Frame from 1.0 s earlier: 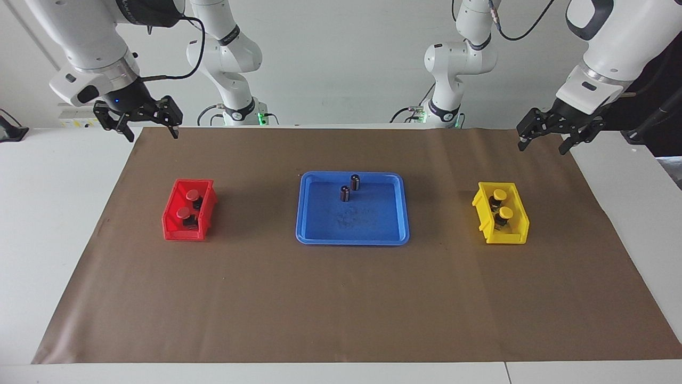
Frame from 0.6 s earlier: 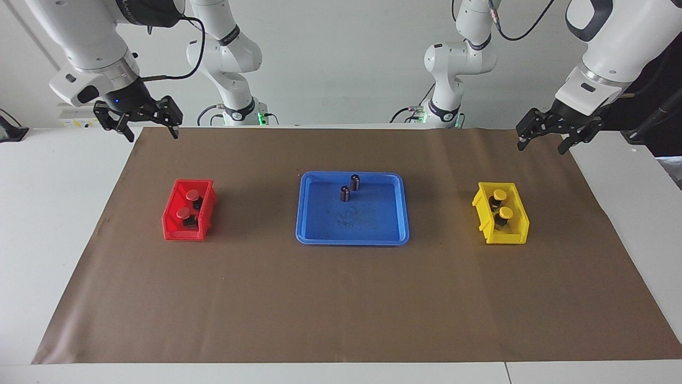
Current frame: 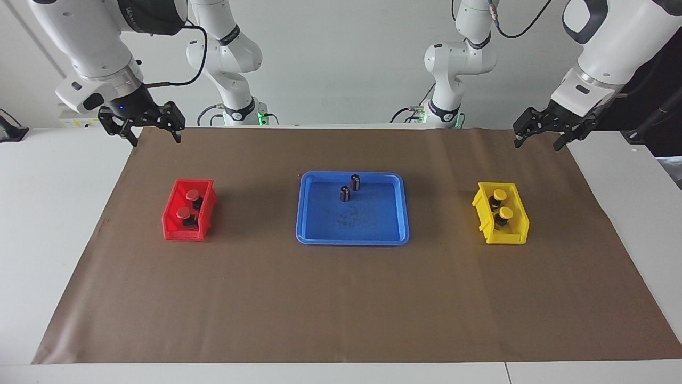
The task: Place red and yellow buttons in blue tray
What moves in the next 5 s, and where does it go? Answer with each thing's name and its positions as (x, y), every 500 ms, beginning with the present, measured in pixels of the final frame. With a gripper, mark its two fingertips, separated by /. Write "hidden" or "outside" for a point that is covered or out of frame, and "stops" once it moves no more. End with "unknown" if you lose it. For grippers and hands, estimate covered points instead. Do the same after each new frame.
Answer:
red push button: (185, 217) (185, 217) (185, 217) (185, 217) (185, 217) (185, 216) (192, 197) (310, 199) (346, 211) (343, 217) (343, 217)
robot's left gripper: (520, 145)/(556, 148) (516, 149)/(552, 152) (513, 148)/(547, 150) (520, 149)/(555, 151) (521, 152)/(555, 153) (521, 153)/(555, 154) (523, 155)/(557, 155) (514, 193)/(538, 193) (502, 209)/(523, 209) (497, 214)/(517, 214) (502, 216)/(515, 216)
robot's right gripper: (136, 143)/(177, 140) (156, 188)/(188, 184) (169, 219)/(193, 216) (173, 219)/(196, 216) (174, 218)/(197, 215) (180, 218)/(193, 215) (178, 196)/(194, 193) (311, 198)/(326, 198) (341, 213)/(354, 214) (330, 217)/(352, 218) (230, 192)/(265, 192)

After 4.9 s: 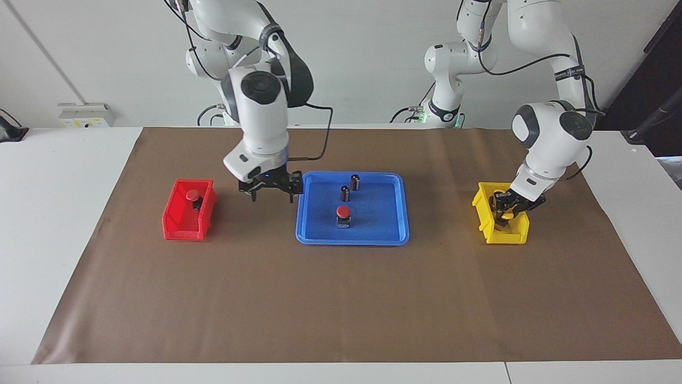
red push button: (195, 198) (195, 198) (195, 198) (195, 198) (195, 198) (195, 198) (205, 193) (283, 199) (312, 217) stops
yellow push button: (503, 217) (492, 207) (408, 208) (369, 208) stops
yellow push button: (498, 199) (498, 199) (498, 199) (498, 199) (498, 199) (498, 199) (498, 199) (498, 199) (498, 199) (498, 199) (512, 195)
robot's left gripper: (500, 216)/(512, 216) (485, 204)/(499, 203) (384, 206)/(396, 204) (359, 208)/(371, 206) (371, 203)/(397, 199) (476, 172)/(511, 171) (512, 177)/(545, 177) (495, 189)/(520, 190) (492, 193)/(513, 194) (492, 197)/(510, 197) (508, 194)/(521, 193)
robot's right gripper: (259, 200)/(293, 202) (173, 184)/(205, 181) (172, 195)/(199, 191) (177, 199)/(201, 196) (179, 199)/(202, 196) (185, 201)/(199, 198) (177, 190)/(192, 186) (281, 198)/(296, 197) (306, 219)/(320, 219) (295, 215)/(319, 216) (193, 166)/(231, 168)

